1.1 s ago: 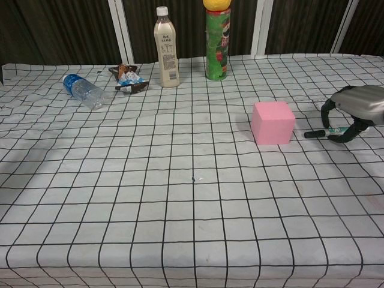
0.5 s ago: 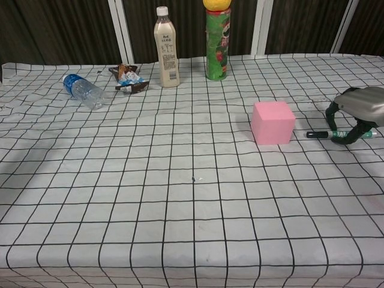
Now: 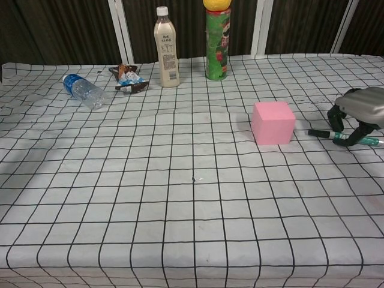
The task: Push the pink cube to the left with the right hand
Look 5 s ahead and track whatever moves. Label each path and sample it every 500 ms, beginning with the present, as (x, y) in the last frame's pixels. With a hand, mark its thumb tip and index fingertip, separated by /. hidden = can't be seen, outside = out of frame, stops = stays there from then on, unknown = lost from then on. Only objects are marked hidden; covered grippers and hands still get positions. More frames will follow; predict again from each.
pink cube: (273, 122) (273, 122) (273, 122) (273, 122) (257, 125) (224, 131) (181, 145) (166, 155) stops
green marker with black cap: (346, 137) (341, 136) (336, 136) (329, 126) (306, 122) (270, 124) (225, 128) (209, 128) (308, 126) (320, 137) (317, 138)
silver robot hand: (333, 140)/(337, 131) (328, 139)/(334, 130) (323, 139)/(329, 131) (318, 128)/(324, 121) (294, 126)/(299, 117) (259, 128)/(264, 119) (214, 133)/(218, 123) (202, 134)/(206, 123) (295, 131)/(300, 122) (310, 141)/(313, 131) (326, 132)/(313, 107)

